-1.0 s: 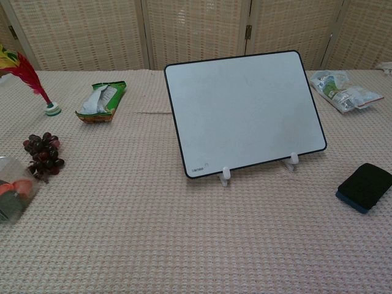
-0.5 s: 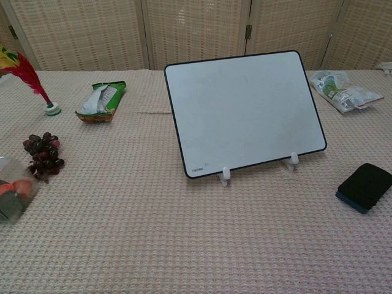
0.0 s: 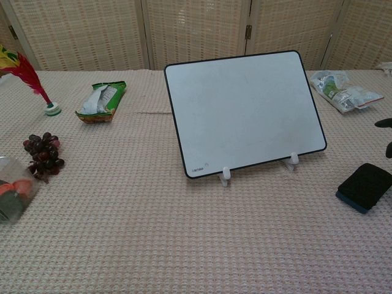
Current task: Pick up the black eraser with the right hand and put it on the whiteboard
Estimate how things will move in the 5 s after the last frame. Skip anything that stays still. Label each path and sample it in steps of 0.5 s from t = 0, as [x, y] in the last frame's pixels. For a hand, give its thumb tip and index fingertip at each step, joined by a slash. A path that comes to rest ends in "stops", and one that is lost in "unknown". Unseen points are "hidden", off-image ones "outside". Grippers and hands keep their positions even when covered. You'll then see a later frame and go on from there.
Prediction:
black eraser with blue base: [365, 188] [365, 188] [364, 186] [365, 187] [365, 187] [348, 159] [304, 116] [274, 105] [268, 105] stops
right robot hand: [391, 187]/[389, 156] [391, 192]/[361, 164] [390, 193]/[356, 168] [387, 193]/[351, 168] [382, 191]/[353, 171] [364, 165]/[342, 142] [318, 123]/[302, 99] [287, 113]/[274, 90] [279, 115]/[264, 69] [294, 119]/[271, 61] outside

